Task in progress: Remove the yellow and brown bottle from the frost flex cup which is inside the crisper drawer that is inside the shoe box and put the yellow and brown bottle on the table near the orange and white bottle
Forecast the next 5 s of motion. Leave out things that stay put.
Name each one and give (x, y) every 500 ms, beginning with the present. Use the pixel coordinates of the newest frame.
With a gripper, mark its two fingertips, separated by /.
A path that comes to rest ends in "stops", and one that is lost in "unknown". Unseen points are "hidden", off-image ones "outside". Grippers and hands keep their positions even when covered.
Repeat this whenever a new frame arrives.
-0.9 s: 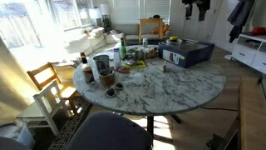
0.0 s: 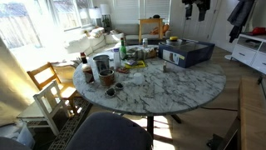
yellow and brown bottle: (172, 47) (172, 47) (172, 47) (172, 47) (172, 47) (172, 47) (172, 47) (172, 47) (172, 47) (173, 44) (176, 35)
gripper: (201, 21)/(189, 18) (194, 18)/(182, 15) (194, 18)/(181, 15) (191, 23)/(178, 21) (187, 29)/(175, 28) (184, 32)/(172, 31) (182, 36)/(170, 35) (181, 38)/(169, 38) (178, 40)/(171, 40) (178, 37)/(171, 37) (182, 27)/(173, 27)

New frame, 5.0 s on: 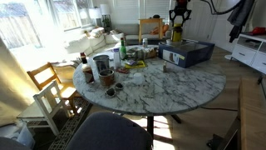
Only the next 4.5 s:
yellow and brown bottle: (176, 35) (175, 23) (175, 20) (172, 20) (165, 25) (162, 35) (159, 42) (157, 44) (154, 44) (151, 45)
gripper: (182, 27)/(173, 27) (182, 14)/(173, 14) (181, 11)/(173, 10) (179, 11)/(171, 10) (171, 17)/(163, 16) (167, 28)/(161, 27) (164, 34)/(158, 33) (163, 36)/(157, 35) (166, 28)/(156, 27) (177, 14)/(165, 16)

